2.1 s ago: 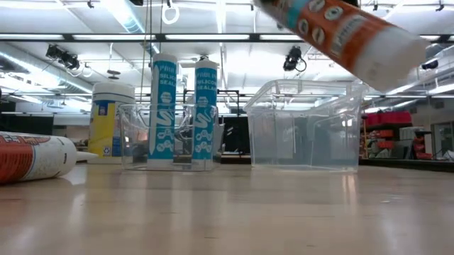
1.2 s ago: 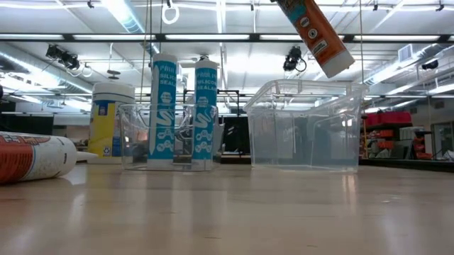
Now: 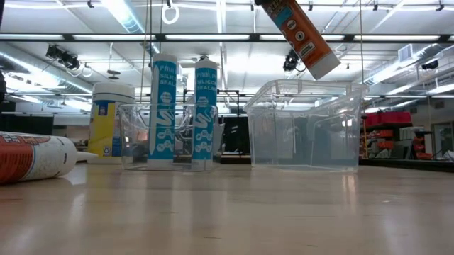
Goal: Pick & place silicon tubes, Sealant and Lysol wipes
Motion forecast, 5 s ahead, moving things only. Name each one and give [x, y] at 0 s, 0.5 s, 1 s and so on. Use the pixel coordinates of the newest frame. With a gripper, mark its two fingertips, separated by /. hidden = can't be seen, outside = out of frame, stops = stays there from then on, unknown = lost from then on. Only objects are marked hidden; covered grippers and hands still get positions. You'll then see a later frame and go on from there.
orange and white Gorilla sealant tube: [299, 30] [297, 30] [296, 30] [294, 30] [292, 31] [287, 35] [280, 44] [273, 53] [268, 68] [265, 87] [263, 107]
robot's left gripper: outside outside outside outside outside outside outside outside [260, 20]/[260, 19] [260, 52]/[260, 52] [259, 53]/[259, 52]
robot's right gripper: [256, 2]/[267, 3] [254, 1]/[265, 3] [253, 1]/[263, 4] [252, 2]/[263, 4] [253, 1]/[264, 3] [258, 6]/[272, 4] [271, 19]/[285, 15] outside outside outside [318, 1]/[330, 6]

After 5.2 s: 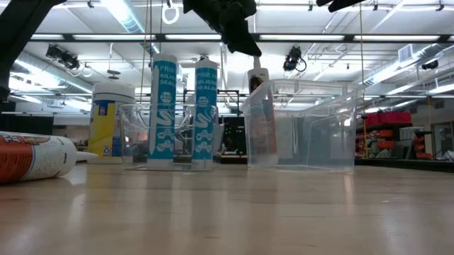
orange and white Gorilla sealant tube: [30, 157] [30, 157] [30, 157] [30, 157] [30, 157] [30, 157] [30, 157] [30, 157] [32, 157] [38, 157] [45, 157]
robot's left gripper: [259, 54]/[259, 53] [260, 54]/[261, 53] [262, 33]/[264, 30] outside [208, 10]/[209, 2] [165, 22]/[168, 15] [70, 33]/[75, 24] outside outside outside outside
robot's right gripper: [317, 3]/[329, 8] [317, 3]/[329, 8] [317, 3]/[329, 9] [317, 3]/[328, 10] [319, 17]/[330, 20] [320, 21]/[331, 22] [324, 14]/[333, 17] [324, 14]/[333, 17] [325, 18]/[333, 21] [325, 24]/[333, 27] [325, 24]/[333, 27]

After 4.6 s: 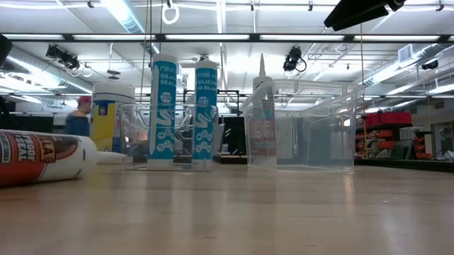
orange and white Gorilla sealant tube: [39, 157] [46, 157] [79, 122] [133, 80] [216, 30] [245, 21] [248, 21] [249, 22] [250, 23] [266, 25] [284, 23]
robot's left gripper: outside outside outside [111, 129]/[114, 110] [227, 56]/[239, 37] [247, 49]/[261, 35] [249, 49]/[263, 34] [250, 49]/[263, 33] [251, 52]/[264, 36] [250, 53]/[272, 28] [224, 67]/[240, 47]
robot's right gripper: [325, 24]/[333, 27] [325, 24]/[333, 27] [324, 15]/[331, 23] outside outside outside outside outside outside outside outside

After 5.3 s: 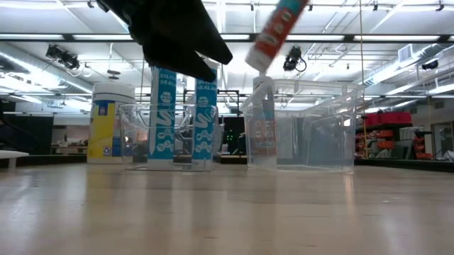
orange and white Gorilla sealant tube: [286, 16] [270, 51] [275, 69] [295, 100] [304, 112] stops
robot's left gripper: [215, 79]/[230, 61] [215, 79]/[230, 62] [217, 80]/[231, 66] [219, 83]/[235, 70] [218, 83]/[234, 70] [218, 83]/[234, 71] [218, 83]/[234, 71] [218, 84]/[234, 71] [159, 126]/[167, 121] [89, 100]/[101, 102] outside
robot's right gripper: outside outside [286, 18]/[287, 19] [298, 51]/[299, 51] [304, 59]/[305, 60] [304, 59]/[308, 62] [303, 49]/[310, 58] [313, 20]/[320, 35] outside outside outside

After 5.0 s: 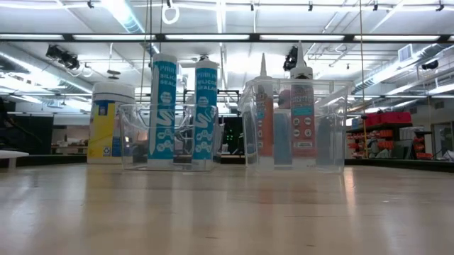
orange and white Gorilla sealant tube: [10, 154] [10, 154] [10, 154] [7, 154] [4, 154] [7, 155] [16, 155] [25, 155] [41, 126] [82, 64] [154, 33]
robot's left gripper: outside outside outside outside outside outside outside outside outside [35, 114]/[15, 72] [177, 65]/[177, 22]

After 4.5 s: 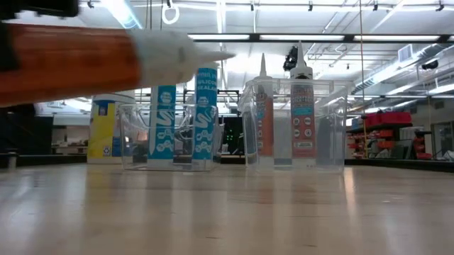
orange and white Gorilla sealant tube: [82, 64] [154, 33] [192, 14] [197, 9] [198, 7] [199, 7] [207, 12] [244, 34] [280, 56] [270, 31] [260, 14]
robot's left gripper: [35, 114]/[15, 72] [177, 65]/[177, 22] [231, 32]/outside [237, 23]/outside [242, 15]/outside [242, 14]/outside [242, 15]/outside [246, 29]/outside [224, 73]/[229, 27] [178, 119]/[181, 91] [180, 119]/[185, 93]

